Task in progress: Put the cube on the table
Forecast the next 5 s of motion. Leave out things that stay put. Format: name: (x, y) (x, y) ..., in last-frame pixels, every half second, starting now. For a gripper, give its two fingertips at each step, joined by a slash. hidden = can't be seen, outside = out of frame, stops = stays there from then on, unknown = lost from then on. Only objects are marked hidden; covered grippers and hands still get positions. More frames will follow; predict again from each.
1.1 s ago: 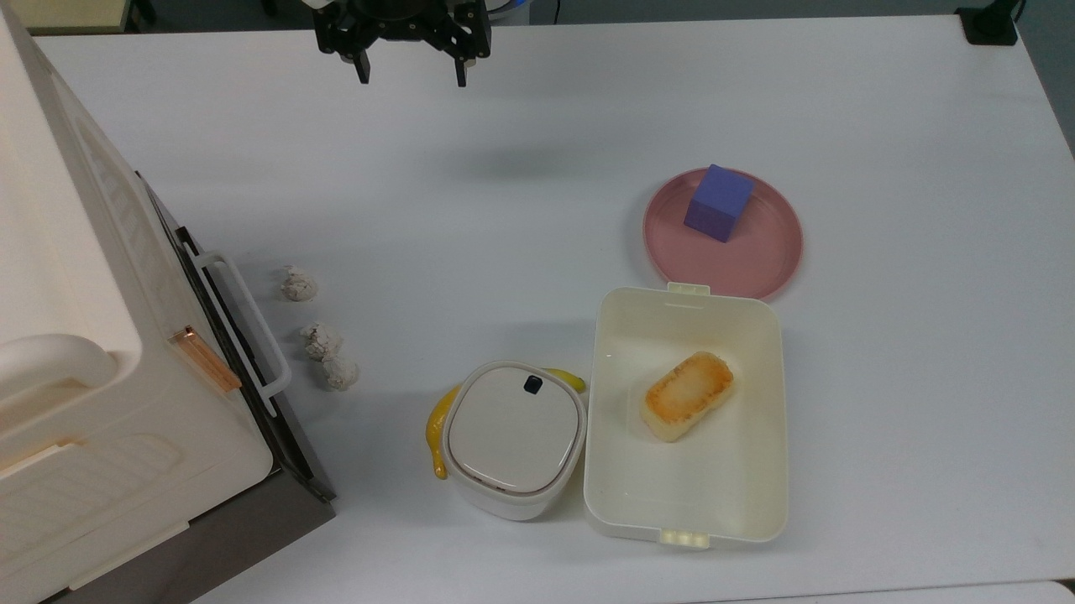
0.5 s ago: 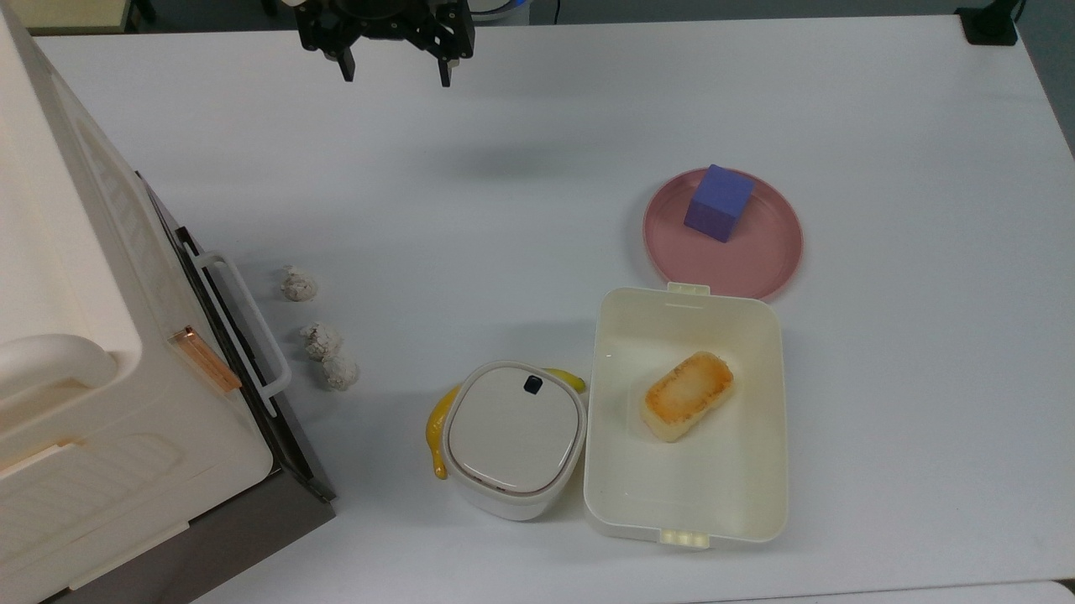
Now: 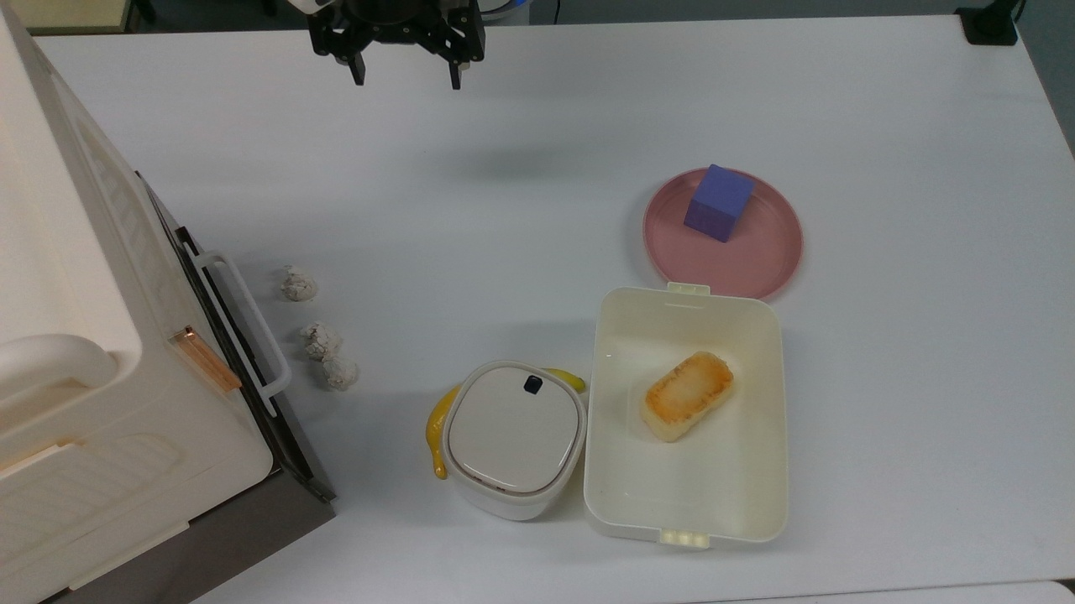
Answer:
gripper: (365, 79)/(453, 83) (420, 104)/(506, 99) (608, 141)/(681, 118) (688, 173)/(738, 134) (702, 204)/(741, 164) (707, 205)/(731, 179) (713, 201)/(729, 183) (701, 222)/(743, 183) (693, 241)/(734, 203) (699, 208)/(742, 166) (706, 212)/(743, 168)

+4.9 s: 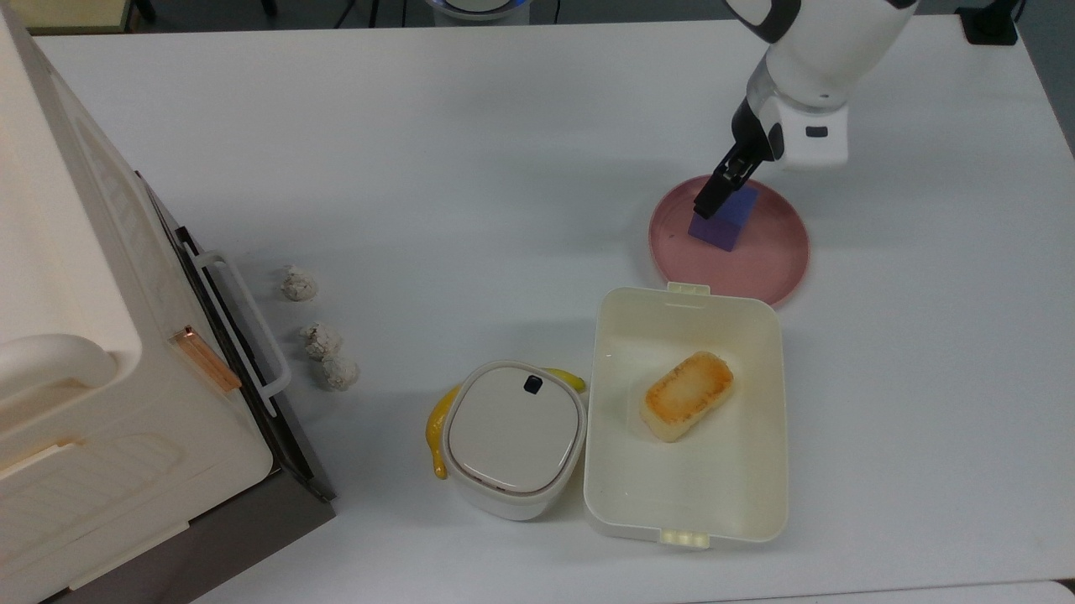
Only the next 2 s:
purple cube: (722, 213) (722, 213) (721, 200) (598, 204) (489, 220)
gripper: (706, 209)/(743, 166) (703, 222)/(732, 183) (706, 204)/(728, 178) (557, 207)/(593, 185) (442, 220)/(512, 201)

